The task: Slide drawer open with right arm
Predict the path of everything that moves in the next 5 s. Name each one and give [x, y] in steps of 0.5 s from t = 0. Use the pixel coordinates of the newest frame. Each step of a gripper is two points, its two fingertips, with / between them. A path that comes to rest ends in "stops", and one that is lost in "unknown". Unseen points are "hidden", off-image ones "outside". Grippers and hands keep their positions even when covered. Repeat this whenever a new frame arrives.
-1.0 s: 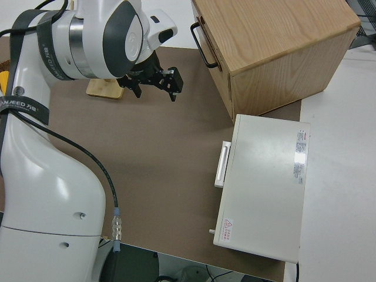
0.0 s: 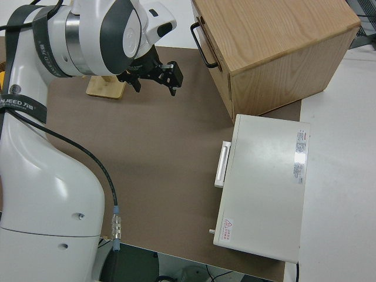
robot's right gripper: [174, 94]/[141, 90] [174, 94]/[141, 90] [174, 94]/[141, 90] [171, 93]/[139, 91] [168, 84]/[139, 90] [151, 73]/[130, 85] [151, 59]/[142, 77] [159, 43]/[157, 64] [176, 37]/[179, 59] [190, 35]/[194, 57] [200, 36]/[203, 55]

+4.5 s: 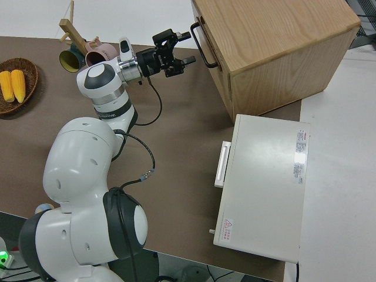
wooden drawer with black handle: [246, 40] [246, 40] [246, 40] [238, 43] [219, 50] [192, 60] [176, 67] stops
small green box: hidden hidden hidden hidden [205, 66] [176, 77] [159, 84] stops
robot's right gripper: [191, 35]/[195, 57] [201, 37]/[204, 54] [205, 43]/[206, 48] [201, 44]/[202, 49] [175, 54]/[176, 59] [143, 67]/[145, 71] [127, 73]/[129, 77] [127, 73]/[129, 78] [117, 67]/[124, 82] [108, 68]/[118, 86] [99, 79]/[101, 96]

